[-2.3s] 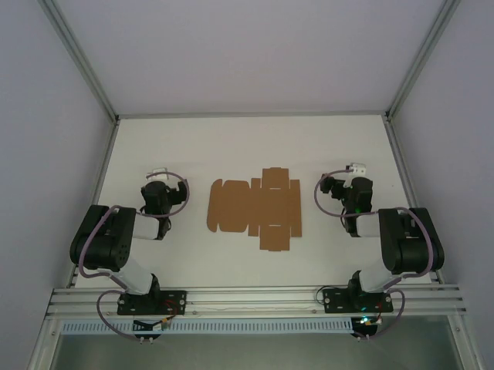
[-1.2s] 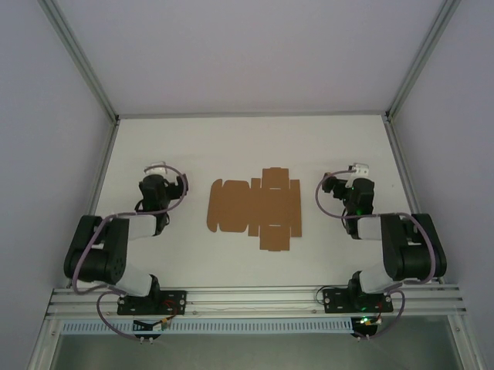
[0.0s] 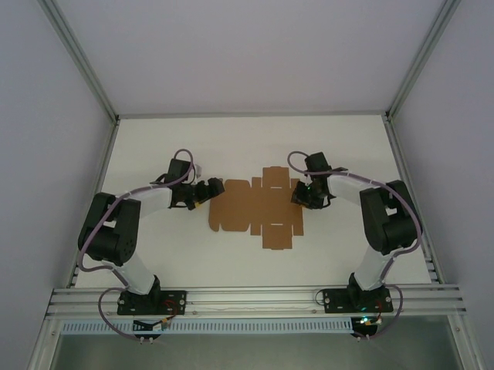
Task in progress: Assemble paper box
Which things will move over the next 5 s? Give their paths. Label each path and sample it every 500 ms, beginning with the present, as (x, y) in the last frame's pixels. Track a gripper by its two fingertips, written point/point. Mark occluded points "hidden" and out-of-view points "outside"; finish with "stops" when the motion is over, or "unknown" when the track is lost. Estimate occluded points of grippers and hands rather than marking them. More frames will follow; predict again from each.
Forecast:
brown cardboard box blank: (260, 207) (262, 202) (262, 193) (262, 170) (262, 145) (259, 148) (257, 174) (259, 201) (255, 197) (250, 195) (245, 193)
robot's left gripper: (206, 197)/(224, 189) (221, 190)/(228, 186) (233, 176)/(233, 176) (225, 138)/(225, 138) (220, 136)/(220, 136) (220, 135)/(220, 135) (168, 170)/(195, 160) (204, 147)/(227, 138) (233, 153)/(253, 145) (240, 160)/(255, 153) (255, 159)/(255, 158)
robot's right gripper: (295, 200)/(299, 202) (296, 197)/(299, 198) (294, 185)/(305, 190) (310, 160)/(324, 166) (307, 159)/(312, 160) (309, 158)/(309, 158) (290, 170)/(290, 170) (278, 167)/(278, 167) (274, 163)/(274, 163) stops

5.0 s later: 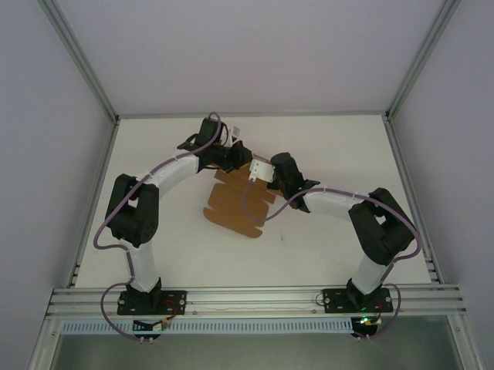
brown cardboard box blank: (245, 193) (250, 190) (252, 189) (248, 188) (245, 186) (247, 184) (253, 190) (257, 193) (259, 194) (261, 200) (262, 202)
robot's left gripper: (255, 159)/(255, 158) (231, 164)/(250, 157) (175, 184)/(200, 176) (198, 181)/(219, 176) (222, 174)/(232, 172) (230, 172)/(231, 172) (206, 181)/(225, 177) (182, 154)/(207, 148) (204, 168)/(220, 166) (224, 178)/(233, 179) (229, 187)/(239, 190)
robot's right gripper: (273, 161)/(273, 161) (274, 159)/(274, 159) (278, 159)/(278, 159) (276, 159)/(276, 159) (275, 161)/(275, 161) (275, 162)/(275, 162) (273, 161)/(273, 161) (273, 163)/(273, 163) (273, 164)/(273, 164) (274, 163)/(274, 163) (274, 173)/(274, 173)

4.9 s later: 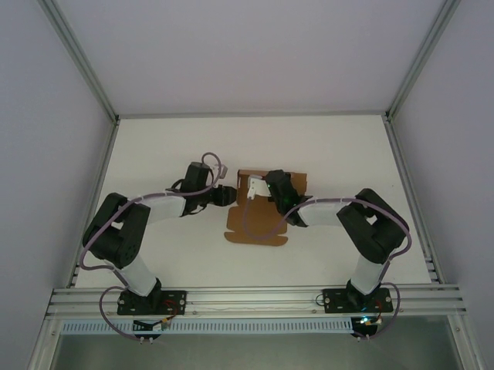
brown cardboard box blank: (262, 206) (262, 186) (263, 183) (264, 184) (265, 182) (266, 181) (266, 181) (266, 180) (265, 178) (263, 180) (262, 182)
robot's left gripper: (227, 188)/(236, 191) (222, 177)/(233, 180) (222, 176)/(233, 179) (231, 166)/(242, 170) (236, 161)/(246, 164) (240, 158)/(249, 162) (242, 165)/(250, 168) (245, 163)/(253, 166) (248, 161)/(255, 163) (244, 164)/(250, 167) (239, 164)/(248, 166)
robot's right gripper: (274, 172)/(274, 172) (276, 155)/(276, 155) (274, 155)/(274, 155) (275, 158)/(275, 158) (277, 158)/(277, 158) (279, 155)/(279, 155) (279, 155)/(279, 155) (278, 158)/(278, 158) (278, 157)/(278, 157) (276, 156)/(276, 156) (272, 156)/(272, 156)

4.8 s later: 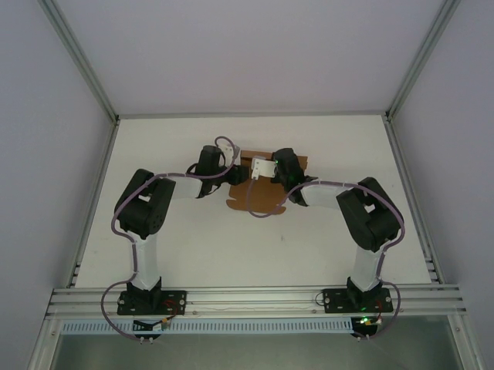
brown cardboard box blank: (262, 181) (261, 182) (261, 183) (259, 183) (258, 185) (256, 185) (255, 185) (256, 184) (252, 180) (251, 175) (250, 176)
robot's left gripper: (241, 166)/(250, 168) (241, 154)/(249, 157) (244, 157)/(245, 157) (237, 160)/(242, 160) (240, 166)/(240, 166) (234, 164)/(238, 165) (231, 167)/(238, 168) (239, 166)/(240, 166) (230, 161)/(231, 161) stops
robot's right gripper: (274, 156)/(274, 156) (273, 154)/(273, 154) (274, 154)/(274, 154) (273, 155)/(273, 155) (274, 159)/(274, 159) (272, 159)/(272, 158) (272, 160)/(272, 160) (274, 159)/(274, 159) (275, 150)/(292, 128) (284, 140)/(306, 125) (272, 149)/(290, 135)

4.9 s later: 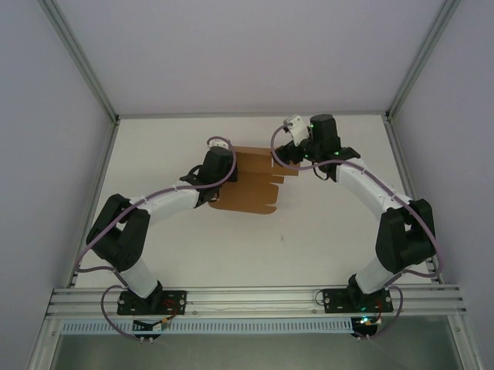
brown cardboard box blank: (250, 177) (251, 172) (252, 173) (252, 170) (252, 167) (255, 165) (259, 165) (260, 164) (258, 163) stops
robot's left gripper: (228, 159)/(229, 159) (231, 155)/(231, 155) (231, 156)/(232, 156) (230, 156)/(230, 156) (232, 155)/(232, 155) (235, 152)/(236, 152) (233, 150)/(234, 150) (237, 147)/(237, 147) (235, 147)/(236, 147) (236, 147)/(236, 147) (232, 143)/(232, 143)
robot's right gripper: (274, 148)/(293, 134) (280, 151)/(296, 136) (278, 149)/(284, 139) (273, 141)/(275, 139) (265, 137)/(270, 136) (271, 141)/(291, 140) (314, 153)/(342, 158) (302, 160)/(327, 163) (289, 154)/(310, 157) (280, 154)/(297, 157) (278, 148)/(291, 153)

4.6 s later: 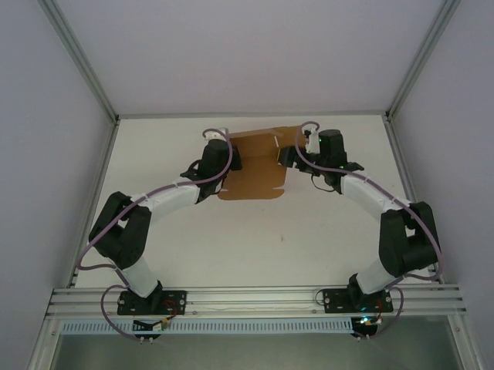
brown cardboard box blank: (256, 163) (256, 161) (256, 159) (256, 158) (260, 158) (260, 165) (260, 169) (263, 170) stops
robot's right gripper: (279, 153)/(294, 156) (279, 147)/(292, 153) (276, 145)/(281, 149) (277, 146)/(278, 148) (282, 148)/(287, 151) (310, 144)/(325, 146) (303, 150)/(313, 147) (307, 149)/(309, 148) (307, 146)/(310, 146) (302, 146)/(305, 145) (304, 146)/(304, 146)

